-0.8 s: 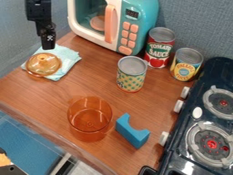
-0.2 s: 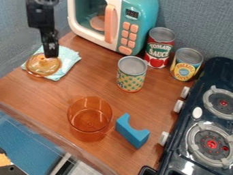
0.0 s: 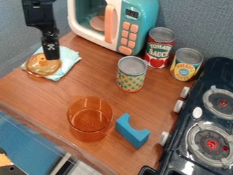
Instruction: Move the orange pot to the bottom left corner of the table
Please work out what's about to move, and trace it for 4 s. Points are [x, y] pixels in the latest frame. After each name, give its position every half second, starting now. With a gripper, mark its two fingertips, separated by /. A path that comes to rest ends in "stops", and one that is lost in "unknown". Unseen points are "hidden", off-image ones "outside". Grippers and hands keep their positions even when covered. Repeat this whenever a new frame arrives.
orange translucent pot: [90, 118] [90, 118] [90, 118] [87, 114] [68, 94] [49, 74] [34, 64] [24, 72] [13, 80]
black robot gripper: [53, 59]/[55, 52] [69, 110]/[75, 99] [78, 144]/[86, 130] [80, 140]/[85, 130] [65, 118]/[69, 110] [50, 96]/[53, 90] [37, 86]/[40, 80] [27, 93]/[29, 86] [17, 100]/[19, 92]

